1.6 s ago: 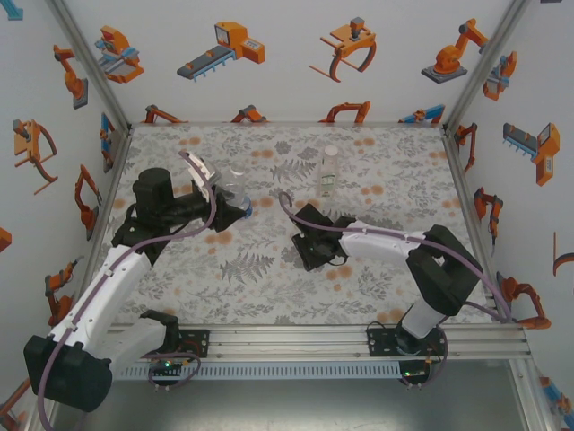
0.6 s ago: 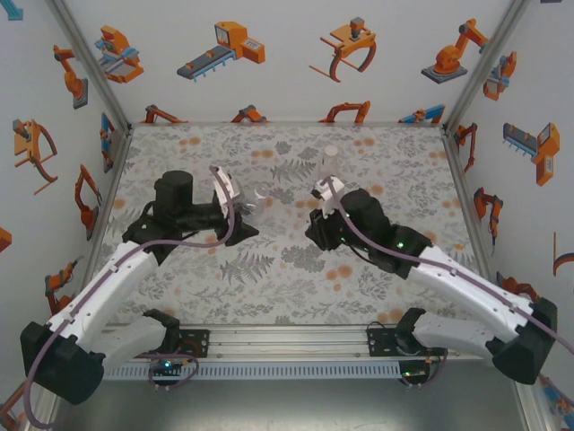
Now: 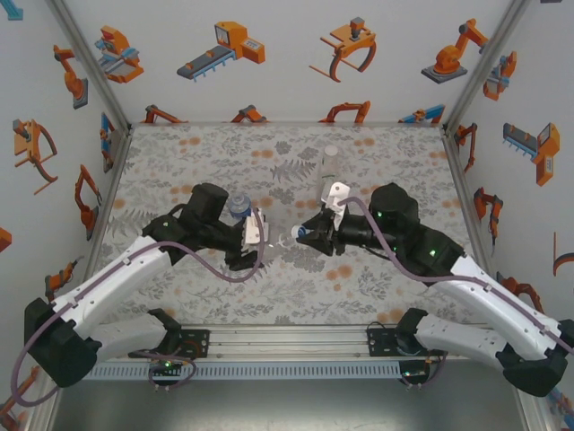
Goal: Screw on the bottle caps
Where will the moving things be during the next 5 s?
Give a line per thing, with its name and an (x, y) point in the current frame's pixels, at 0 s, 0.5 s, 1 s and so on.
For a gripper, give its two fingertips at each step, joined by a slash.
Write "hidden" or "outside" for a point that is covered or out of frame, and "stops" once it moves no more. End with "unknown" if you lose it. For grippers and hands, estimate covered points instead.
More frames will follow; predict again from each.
clear plastic bottle: (261, 242) (260, 247) (258, 251) stops
blue and white cap: (299, 233) (295, 241) (291, 249) (287, 257) stops
robot's left gripper: (273, 241)/(272, 261) (272, 248)/(269, 268) (273, 250)/(269, 270) (272, 255)/(268, 275) (266, 255)/(263, 275) (264, 253)/(262, 272) (272, 252)/(268, 272) stops
robot's right gripper: (294, 229)/(298, 217) (285, 248)/(287, 235) (283, 251)/(284, 238) (283, 259)/(282, 245) (280, 247)/(284, 238) (284, 233)/(292, 238) (295, 216)/(310, 222) (303, 215)/(316, 212) (289, 246)/(291, 224) (284, 259)/(282, 240) (283, 259)/(282, 245)

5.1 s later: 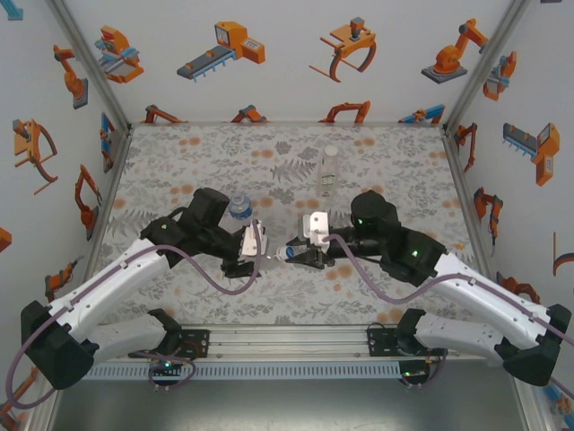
robot's right gripper: (281, 256)/(281, 242) (286, 226)/(292, 228) (294, 215)/(306, 215) (285, 240)/(292, 221) (285, 263)/(284, 241) (282, 259)/(282, 240) (281, 257)/(281, 242) (287, 229)/(294, 227) (293, 222)/(303, 224) (289, 249)/(292, 224) (287, 266)/(284, 244)

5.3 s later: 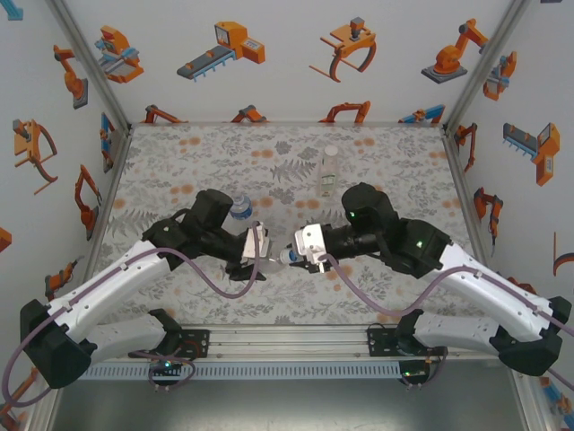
robot's right gripper: (284, 265)/(280, 249) (281, 251)/(283, 239) (290, 227)/(297, 230) (283, 225)/(295, 218) (281, 259)/(280, 237) (283, 264)/(280, 247) (281, 261)/(280, 248) (286, 231)/(293, 231) (283, 224)/(296, 225) (285, 248)/(290, 226) (282, 266)/(279, 244)

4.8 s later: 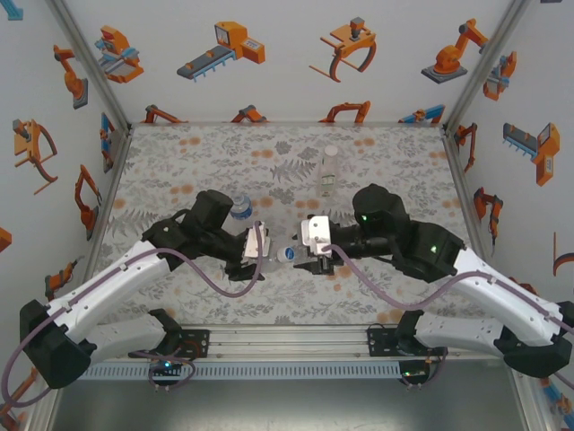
clear plastic bottle: (261, 252) (260, 253) (260, 254) (259, 251) (260, 243) (265, 233) (274, 223) (283, 212) (291, 191) (295, 179) (294, 179)
robot's left gripper: (276, 255)/(273, 275) (276, 255)/(273, 275) (276, 255)/(272, 276) (273, 256)/(270, 276) (269, 246)/(269, 265) (268, 223)/(271, 241) (266, 218)/(272, 236) (259, 201)/(267, 220) (246, 190)/(259, 209) stops
robot's right gripper: (287, 264)/(286, 239) (281, 266)/(278, 247) (279, 262)/(277, 250) (277, 239)/(282, 232) (282, 220)/(290, 221) (267, 194)/(281, 193) (269, 187)/(279, 186) (282, 178)/(293, 176) (287, 164)/(298, 160) (286, 147)/(296, 144) (285, 151)/(295, 148)

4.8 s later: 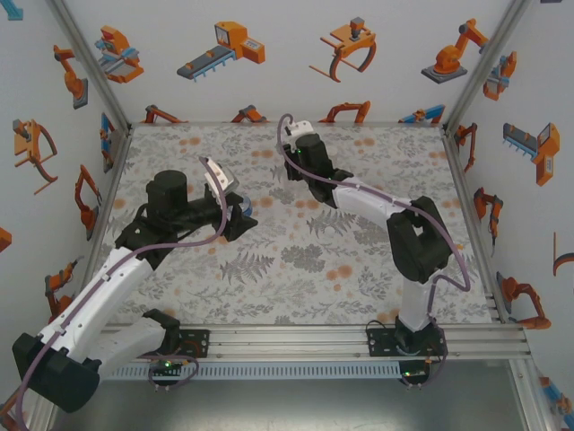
bottle with blue label: (240, 206) (240, 206) (240, 206) (240, 206) (240, 206) (240, 206) (253, 205) (272, 205) (272, 207) (267, 209) (264, 209)
robot's left gripper: (247, 191)/(259, 209) (247, 191)/(259, 210) (227, 183)/(244, 200) (206, 176)/(226, 190) (201, 173)/(223, 186) (201, 173)/(222, 186) (211, 176)/(231, 190) (231, 181)/(247, 199) (255, 193)/(258, 220) (267, 210)/(265, 237) (268, 213)/(265, 237)
robot's right gripper: (285, 151)/(295, 148) (283, 152)/(298, 147) (275, 150)/(290, 144) (244, 204)/(261, 189) (226, 199)/(244, 184) (224, 201)/(238, 189) (233, 199)/(247, 188) (258, 197)/(274, 184) (273, 194)/(287, 184) (259, 196)/(272, 188) (254, 198)/(266, 189)

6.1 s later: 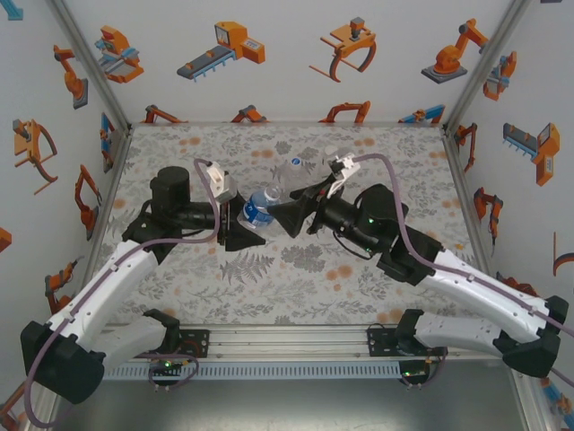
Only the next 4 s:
bottle with blue label: (260, 207) (259, 204) (258, 203) (255, 201) (255, 198) (250, 189) stops
robot's left gripper: (264, 211)/(265, 229) (261, 206)/(262, 224) (261, 207)/(261, 225) (258, 202)/(261, 220) (257, 201)/(260, 218) (249, 194)/(256, 210) stops
robot's right gripper: (277, 190)/(295, 179) (321, 202)/(339, 200) (322, 222)/(337, 220) (323, 219)/(335, 218) (324, 220)/(333, 219) (294, 244)/(303, 241) (285, 251)/(297, 247) stops

